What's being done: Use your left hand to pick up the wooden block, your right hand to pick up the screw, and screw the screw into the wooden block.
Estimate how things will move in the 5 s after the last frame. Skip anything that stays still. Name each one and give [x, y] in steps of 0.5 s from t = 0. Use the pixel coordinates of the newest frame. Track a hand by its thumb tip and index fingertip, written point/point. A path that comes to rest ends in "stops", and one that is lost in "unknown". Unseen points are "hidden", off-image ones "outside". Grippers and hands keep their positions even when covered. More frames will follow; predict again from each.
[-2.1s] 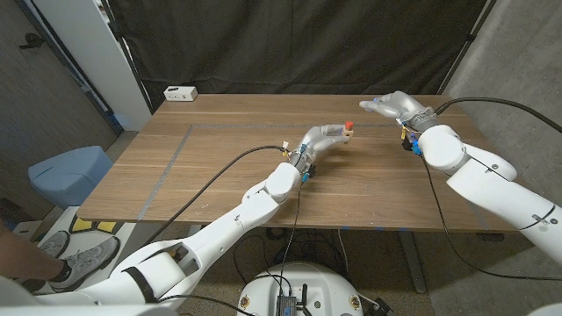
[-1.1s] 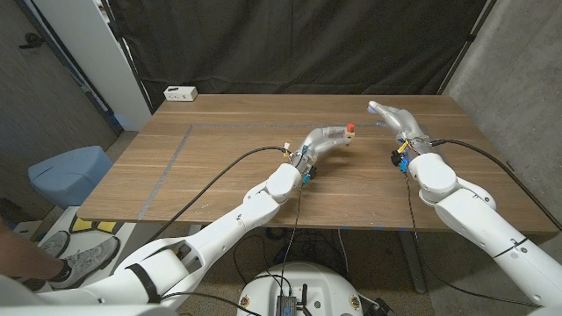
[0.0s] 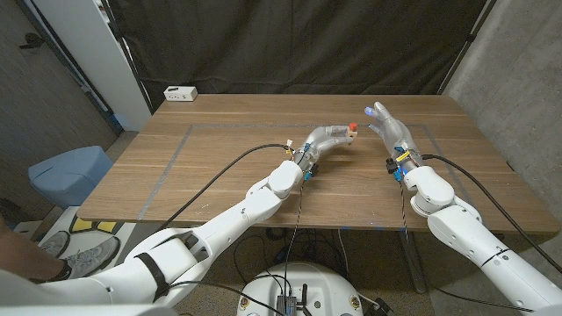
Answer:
right robot hand: [376, 104]/[366, 111] [377, 107]/[365, 113] [377, 110]/[364, 115] [377, 112]/[363, 118] [377, 115]/[362, 120] [376, 116]/[361, 122] [376, 118]/[361, 124] [376, 119]/[360, 126] [377, 120]/[361, 127] stops

